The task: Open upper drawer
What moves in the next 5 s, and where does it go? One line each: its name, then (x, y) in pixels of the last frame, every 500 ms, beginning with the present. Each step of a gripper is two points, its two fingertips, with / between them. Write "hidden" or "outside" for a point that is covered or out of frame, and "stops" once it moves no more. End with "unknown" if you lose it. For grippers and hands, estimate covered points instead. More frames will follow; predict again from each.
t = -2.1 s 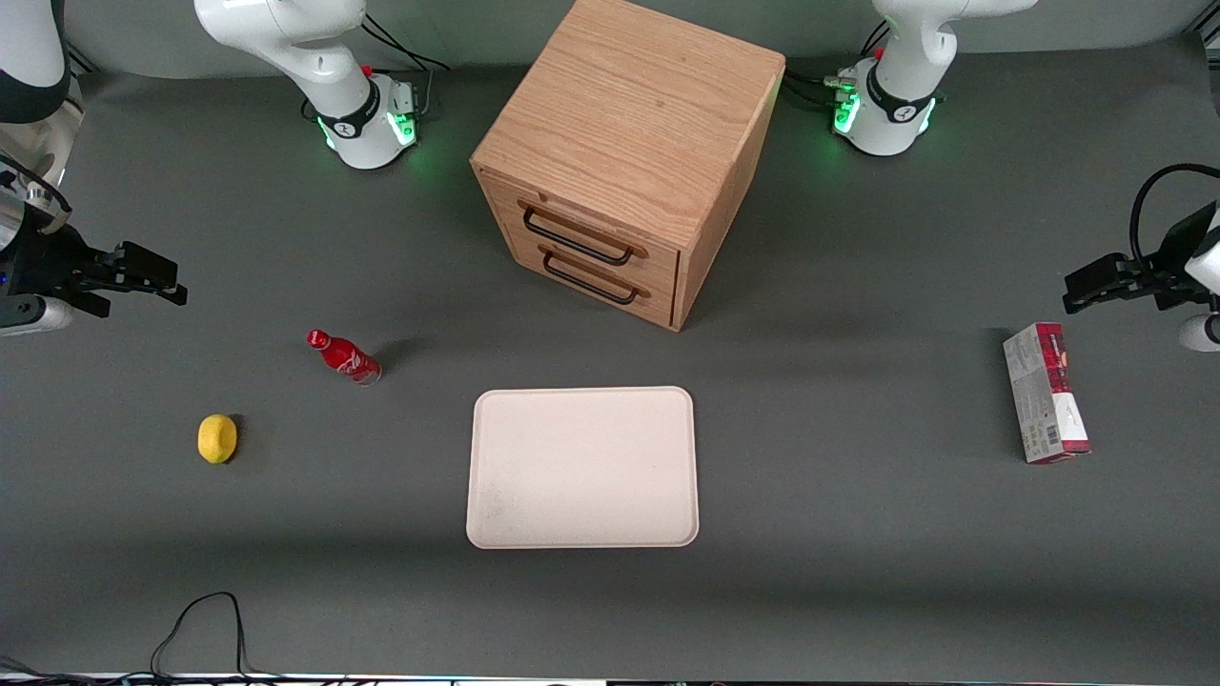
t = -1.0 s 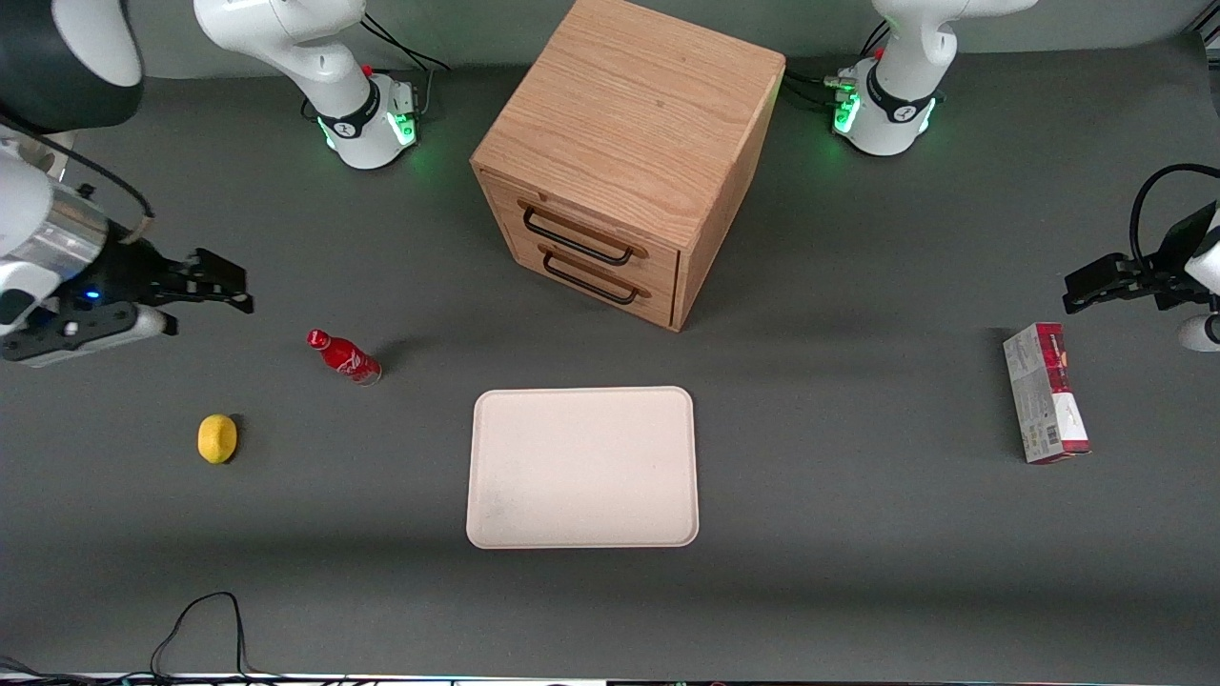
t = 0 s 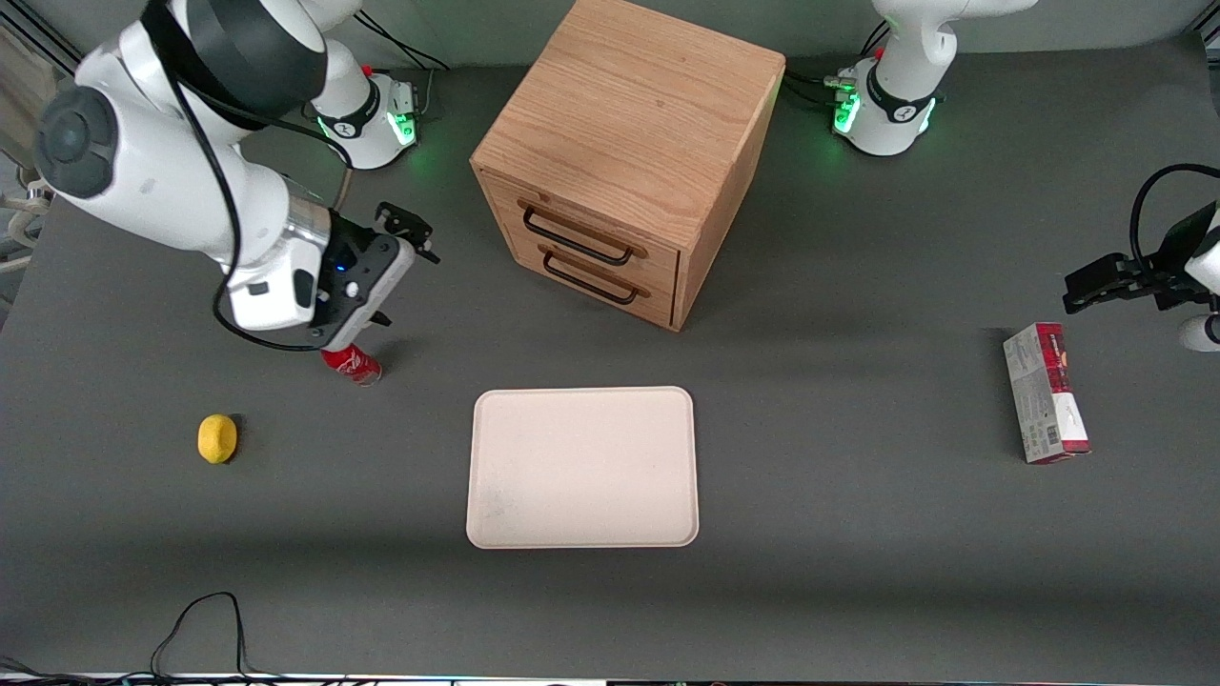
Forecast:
gripper: (388, 318)/(433, 261) (458, 324)/(495, 267) (506, 312)/(537, 255) (532, 295)/(559, 240) (536, 290)/(562, 236) (544, 283)/(569, 229) (552, 285)/(577, 232) (553, 289)/(579, 237) (553, 291)/(579, 239) (551, 294)/(577, 242) (545, 305)/(572, 253)

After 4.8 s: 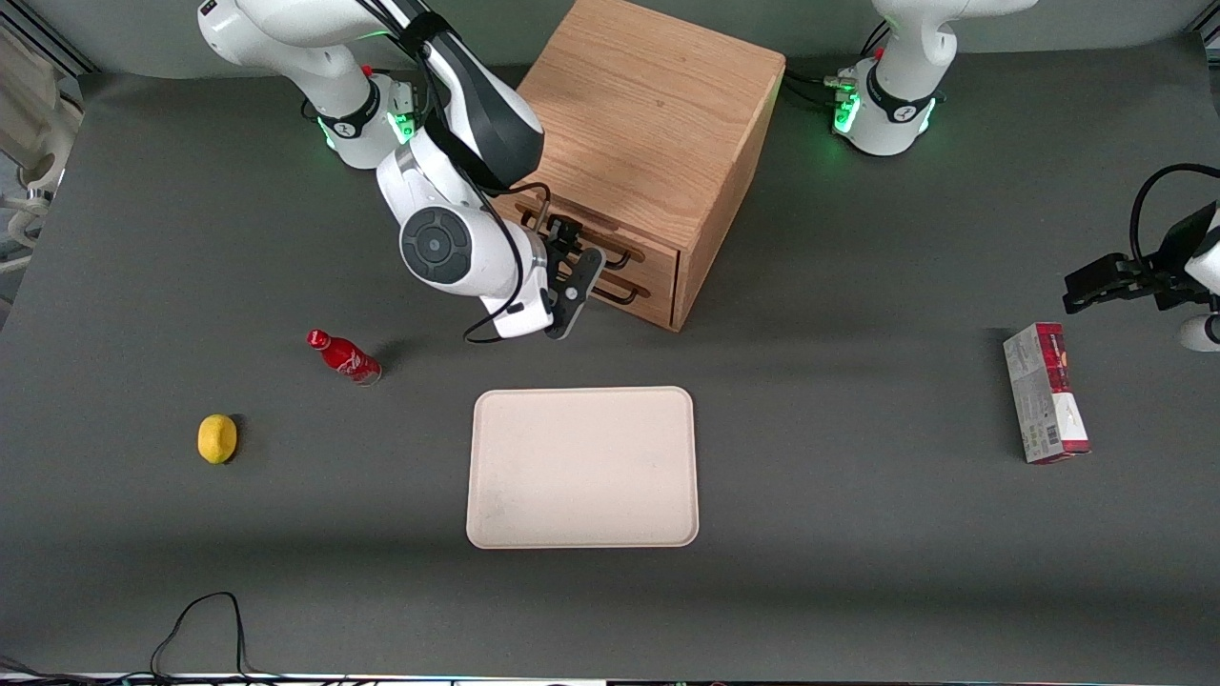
wooden upper drawer with black handle: (618, 151) (613, 162) (606, 176) (597, 191) (590, 206) (584, 218) (577, 231) (570, 245) (563, 257) (557, 269) (551, 281)
gripper: (549, 297)/(575, 246) (539, 312)/(567, 261) (527, 327)/(556, 276) (520, 342)/(549, 290) (511, 357)/(541, 305) (507, 368)/(538, 317) (497, 381)/(529, 330) (487, 397)/(520, 346) (473, 413)/(507, 362) (471, 421)/(506, 371) (464, 434)/(500, 384)

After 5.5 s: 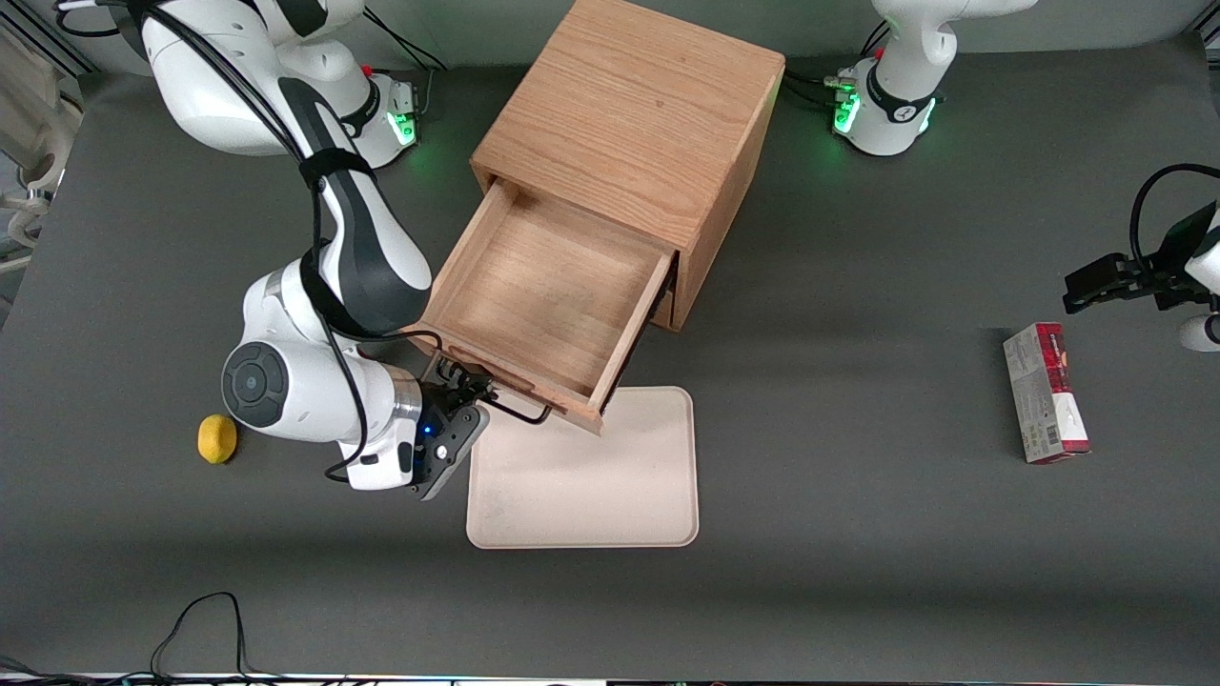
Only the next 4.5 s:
gripper: (454, 447)/(491, 397) (451, 453)/(489, 403) (451, 451)/(489, 400) (437, 430)/(473, 376) (327, 393)/(372, 339) (216, 337)/(276, 301) (203, 324)/(267, 300) (195, 297)/(259, 288) (190, 293)/(255, 277) (172, 299)/(242, 285)

